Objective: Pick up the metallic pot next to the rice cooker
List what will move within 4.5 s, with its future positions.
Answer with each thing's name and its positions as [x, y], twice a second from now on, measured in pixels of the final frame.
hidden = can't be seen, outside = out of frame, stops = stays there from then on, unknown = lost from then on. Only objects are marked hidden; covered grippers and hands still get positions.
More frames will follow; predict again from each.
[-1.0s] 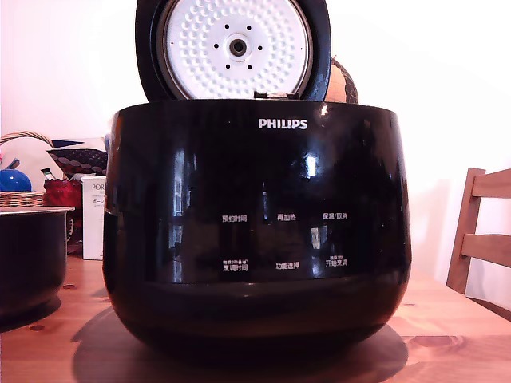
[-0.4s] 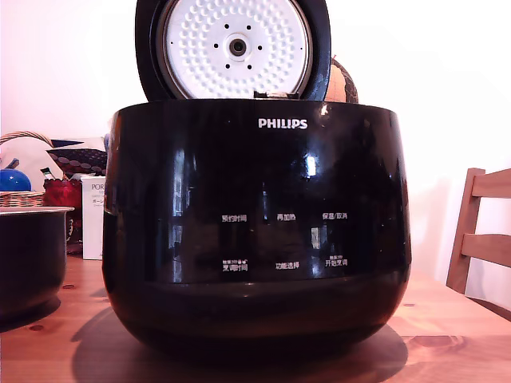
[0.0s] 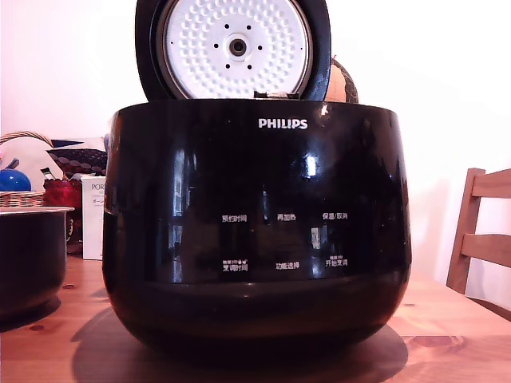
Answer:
dark metallic pot: [31, 260] [31, 260] [31, 260] [31, 260] [31, 260] [31, 260] [31, 260] [28, 246] [21, 211] [13, 175]

